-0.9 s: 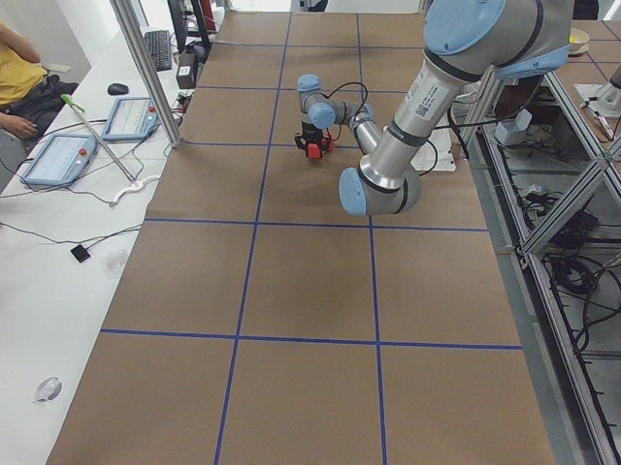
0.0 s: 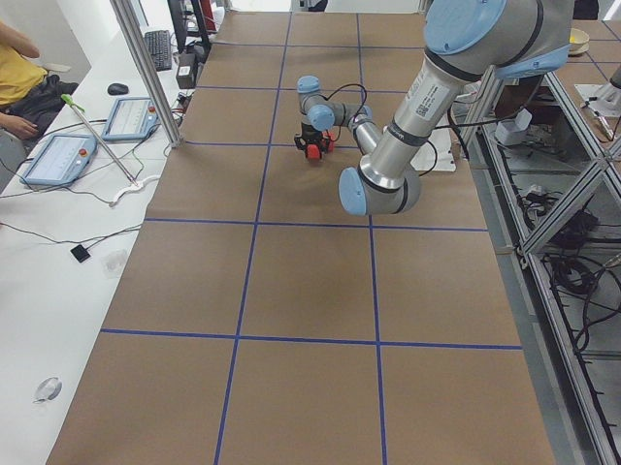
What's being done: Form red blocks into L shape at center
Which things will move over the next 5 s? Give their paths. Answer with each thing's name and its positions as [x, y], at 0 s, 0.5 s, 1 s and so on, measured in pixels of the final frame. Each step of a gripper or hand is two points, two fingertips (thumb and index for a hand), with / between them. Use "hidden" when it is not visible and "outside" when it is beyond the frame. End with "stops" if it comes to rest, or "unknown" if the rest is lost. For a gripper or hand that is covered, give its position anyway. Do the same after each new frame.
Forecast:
human hand on the left: [36, 125]/[37, 133] [36, 125]/[37, 133] [36, 125]/[37, 133] [36, 125]/[37, 133] [36, 125]/[37, 133] [36, 125]/[37, 133] [36, 125]/[37, 133] [36, 125]/[37, 133] [41, 121]/[42, 129] [63, 106]/[67, 110] outside
robot's left gripper: [307, 158]/[320, 159] [304, 156]/[322, 158] [303, 151]/[324, 153] [302, 133]/[324, 135] [277, 135]/[300, 133] [262, 172]/[280, 159] [255, 242]/[267, 219] [282, 325]/[291, 292] [295, 343]/[304, 308] stops

